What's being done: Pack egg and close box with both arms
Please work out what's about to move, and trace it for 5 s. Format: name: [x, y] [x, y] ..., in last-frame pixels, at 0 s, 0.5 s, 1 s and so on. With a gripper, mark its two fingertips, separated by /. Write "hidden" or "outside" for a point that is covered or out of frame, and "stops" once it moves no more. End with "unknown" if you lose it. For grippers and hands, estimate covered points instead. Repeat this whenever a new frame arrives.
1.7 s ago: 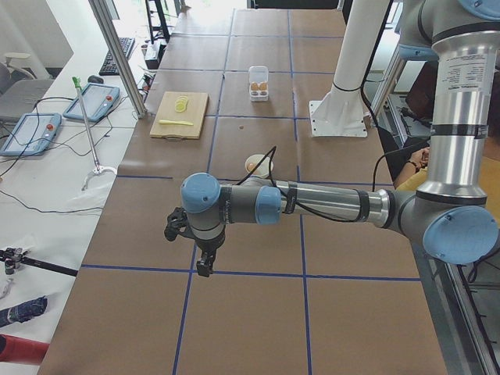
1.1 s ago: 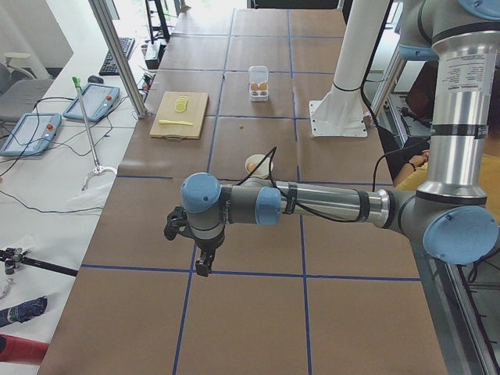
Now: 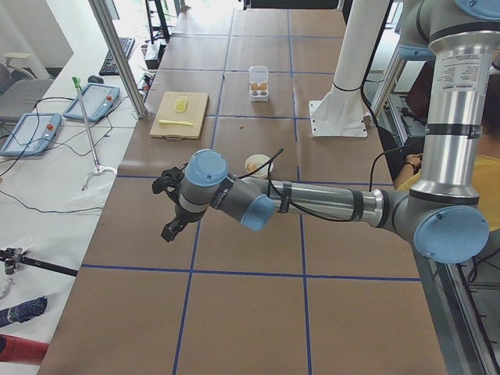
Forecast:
robot's left gripper: [172, 239]/[193, 219] [155, 212]/[181, 200] [174, 191]/[198, 183] [204, 169]/[225, 162] [235, 152]/[252, 145] [245, 158]/[259, 151] [249, 161]/[262, 156] [249, 165]/[263, 159] [250, 167]/[263, 163] [247, 169]/[260, 165] [247, 168]/[259, 164]

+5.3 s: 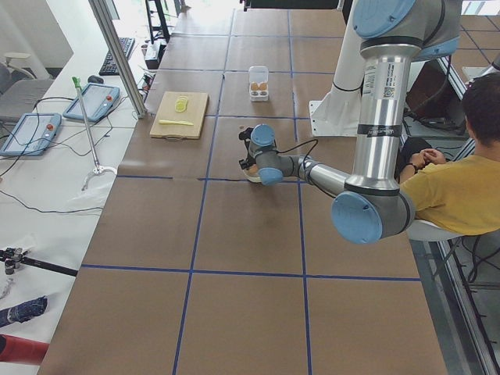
brown egg: [253, 170] [254, 170] [255, 170] [255, 168] [256, 162] hidden hidden hidden hidden hidden [263, 91]
robot's left gripper: [247, 169]/[259, 164] [247, 170]/[260, 165] [249, 170]/[260, 166] [249, 169]/[260, 165] [252, 163]/[263, 159] [247, 139]/[258, 135] [241, 110]/[251, 106] [252, 91]/[262, 88] [258, 83]/[267, 80] [261, 85]/[270, 81] [258, 86]/[266, 82]

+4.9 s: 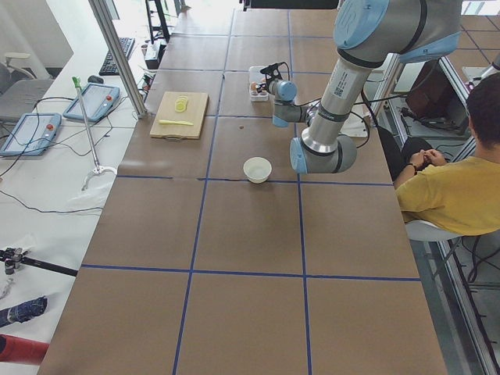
robot's left gripper: [260, 85]/[268, 82] [256, 86]/[264, 82] [256, 87]/[264, 83] [257, 87]/[265, 83] [257, 87]/[267, 82] [257, 87]/[271, 79] [251, 83]/[265, 75] [243, 93]/[257, 85] [213, 109]/[229, 102] [187, 155]/[203, 145] [167, 220]/[187, 205]

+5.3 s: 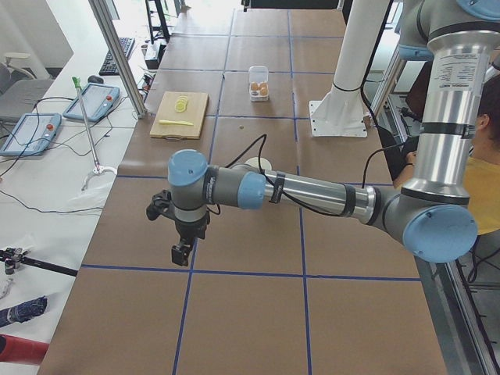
robot's left gripper: [184, 262]/[200, 238] [222, 284]/[231, 255] [221, 281]/[231, 252] [217, 275]/[228, 247] [216, 272]/[227, 244] [216, 273]/[228, 245] [214, 275]/[226, 247] [214, 283]/[226, 255] stops
robot's right gripper: [245, 13]/[243, 7] [246, 15]/[244, 10] [251, 31]/[249, 26] [257, 49]/[256, 47] [256, 69]/[256, 69] [256, 74]/[256, 74] [250, 67]/[250, 67] [244, 50]/[244, 50] [244, 25]/[244, 25] [249, 16]/[247, 9] [255, 10]/[255, 2]

